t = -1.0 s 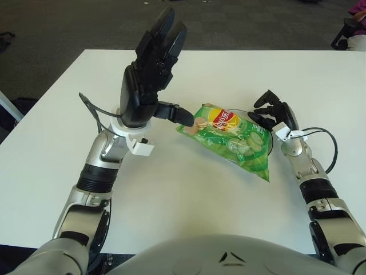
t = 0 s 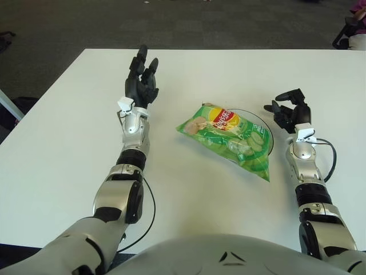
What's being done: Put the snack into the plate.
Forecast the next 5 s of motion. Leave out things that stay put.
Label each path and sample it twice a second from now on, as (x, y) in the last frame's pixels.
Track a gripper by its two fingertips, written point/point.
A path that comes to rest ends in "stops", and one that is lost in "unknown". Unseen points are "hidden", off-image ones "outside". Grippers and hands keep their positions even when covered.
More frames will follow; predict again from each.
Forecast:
green Lay's chip bag: (228, 139) (228, 139) (228, 139) (228, 139) (228, 139) (228, 139) (220, 137) (215, 136) (211, 135) stops
white plate with dark rim: (238, 136) (238, 136) (238, 136) (238, 136) (238, 136) (238, 136) (231, 135) (226, 135) (223, 135) stops
left gripper: (152, 74)/(144, 45) (150, 81)/(147, 58) (145, 87)/(143, 66) (147, 88)/(147, 66) (147, 88)/(148, 66) (147, 88)/(149, 66) (148, 89)/(150, 66) stops
right gripper: (273, 101)/(276, 99) (280, 100)/(281, 99) (281, 99)/(283, 99) (279, 99)/(279, 100) (270, 101)/(271, 102) (266, 100)/(267, 102) (256, 101)/(257, 101) (250, 101)/(250, 102) (246, 103)/(244, 102) (244, 104)/(237, 101) (261, 100)/(251, 95)

